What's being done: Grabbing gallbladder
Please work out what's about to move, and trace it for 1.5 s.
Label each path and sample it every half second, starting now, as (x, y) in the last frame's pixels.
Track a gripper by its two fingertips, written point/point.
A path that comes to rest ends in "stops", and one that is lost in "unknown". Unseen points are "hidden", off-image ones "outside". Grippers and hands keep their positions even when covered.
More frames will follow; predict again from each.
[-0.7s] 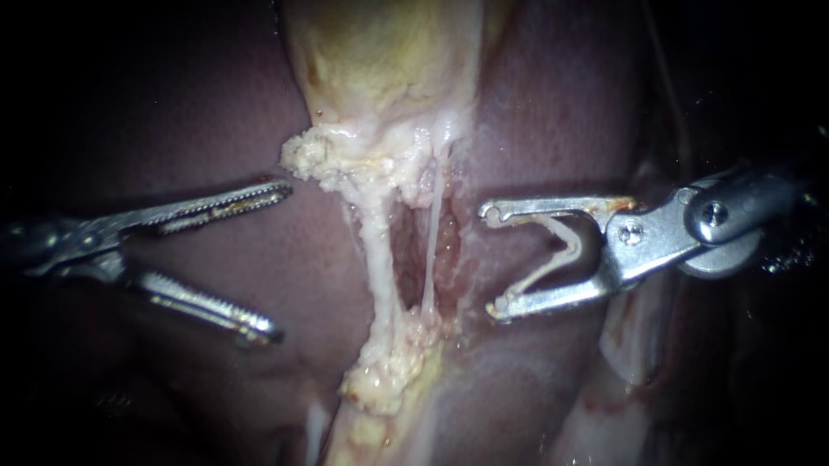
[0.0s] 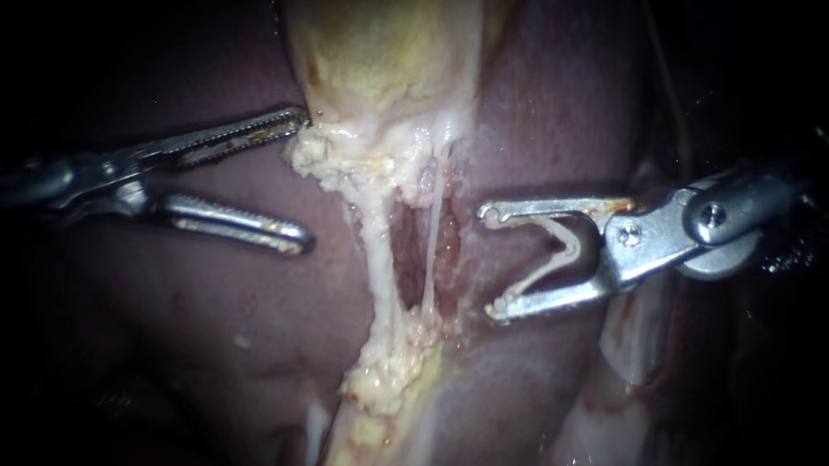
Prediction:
yellowish gallbladder: (386, 78) (402, 75) (378, 73) (354, 70)
left gripper: (306, 115)/(310, 243) (341, 116)/(361, 159) (302, 106)/(316, 133) (264, 95)/(271, 107)

